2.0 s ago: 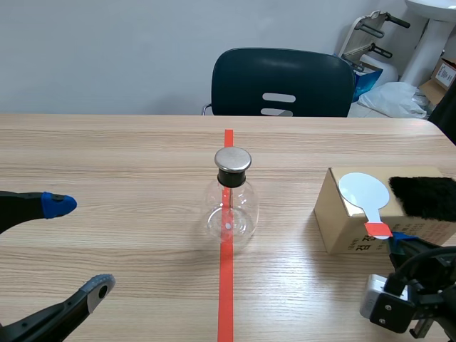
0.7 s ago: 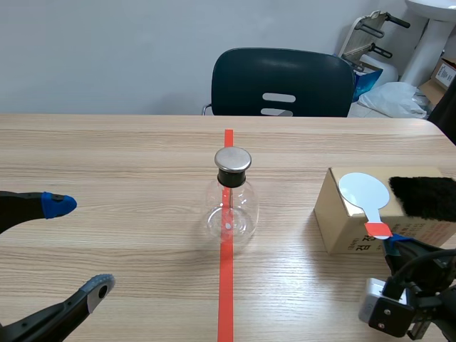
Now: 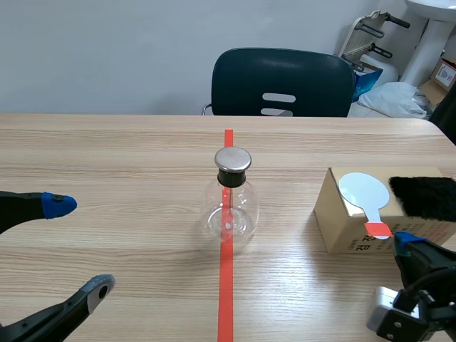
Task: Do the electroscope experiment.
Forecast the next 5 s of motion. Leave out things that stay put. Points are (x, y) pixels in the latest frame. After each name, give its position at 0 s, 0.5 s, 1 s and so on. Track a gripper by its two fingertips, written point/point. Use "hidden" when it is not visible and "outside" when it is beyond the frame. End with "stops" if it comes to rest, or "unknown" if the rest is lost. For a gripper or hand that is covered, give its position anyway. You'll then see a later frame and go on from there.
robot's right gripper: (400, 236)/(400, 236) (444, 214)/(445, 213) outside outside outside (432, 244)/(432, 244) (395, 266)/(403, 252) (385, 282)/(412, 229) (368, 251)/(395, 199) (366, 244)/(384, 206) (375, 225)/(375, 224)

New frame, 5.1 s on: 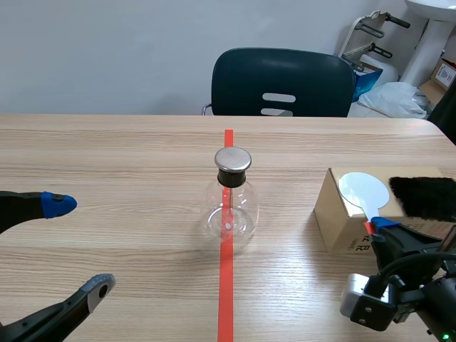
white paddle with red tape on its handle: (366, 199) (420, 150) hidden (455, 10) (417, 29) (350, 65) (297, 103) (273, 133) (253, 144) (233, 152) (229, 154)
robot's left gripper: (70, 207)/(105, 272) (70, 207)/(105, 272) (68, 203)/(104, 267) (84, 196)/(84, 196) (155, 201)/(155, 201) (178, 213)/(178, 213) stops
robot's right gripper: (375, 224)/(375, 223) (428, 180)/(429, 179) outside outside (432, 38)/(433, 37) (360, 86)/(361, 85) (300, 123)/(300, 122) (285, 155)/(285, 155) (269, 163)/(269, 162) (255, 173)/(255, 172) (252, 175)/(252, 174)

